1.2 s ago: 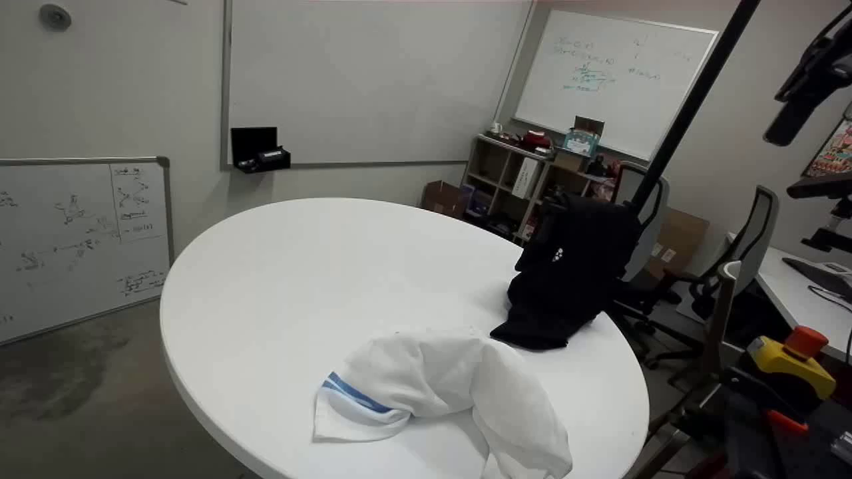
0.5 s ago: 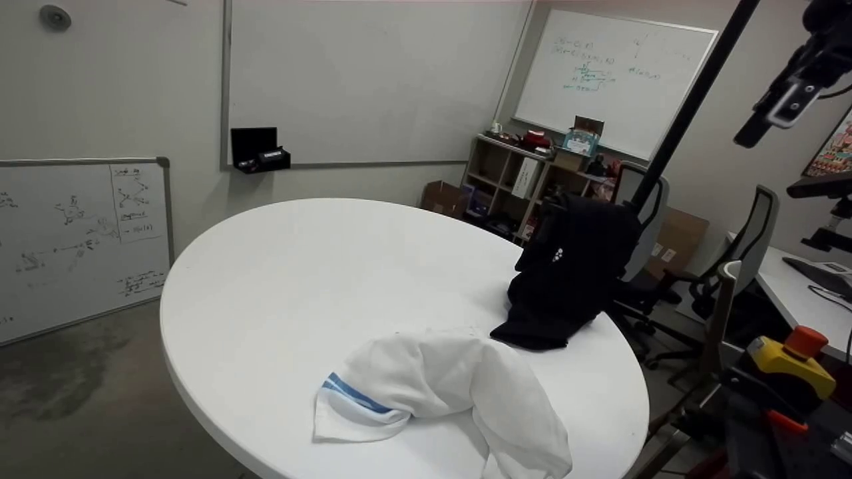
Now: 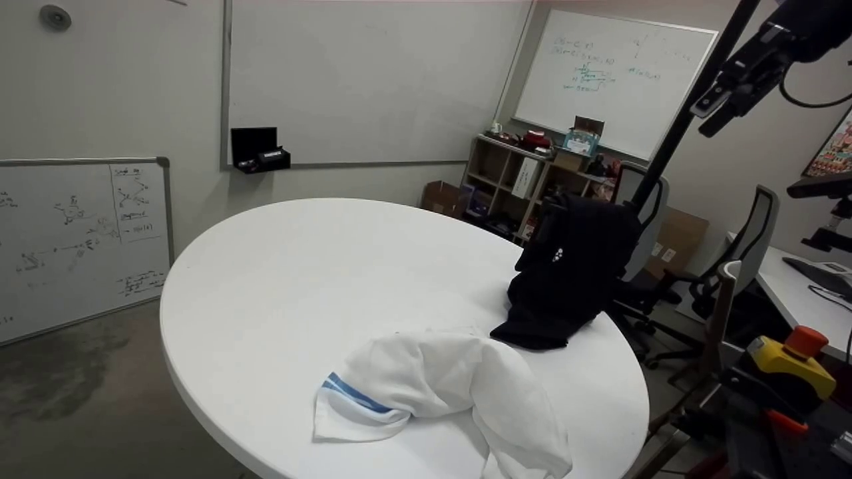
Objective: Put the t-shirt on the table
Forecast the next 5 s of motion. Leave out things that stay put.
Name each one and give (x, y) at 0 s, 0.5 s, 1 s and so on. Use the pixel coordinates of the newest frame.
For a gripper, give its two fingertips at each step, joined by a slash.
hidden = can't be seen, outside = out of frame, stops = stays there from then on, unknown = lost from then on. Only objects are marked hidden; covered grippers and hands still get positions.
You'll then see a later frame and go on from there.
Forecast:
black t-shirt: (570, 270) (570, 270) (570, 270) (570, 270) (570, 270) (570, 269) (568, 254) (556, 209) (537, 185) (535, 247) (534, 293)
black robot gripper: (694, 109)/(704, 133) (645, 132)/(673, 156) (608, 152)/(647, 180) (588, 173)/(631, 199) (577, 190)/(615, 209) (582, 198)/(599, 207) (580, 178)/(587, 182) (577, 116)/(584, 121) (603, 39)/(611, 45) (637, 36)/(646, 42) (628, 101)/(639, 109)

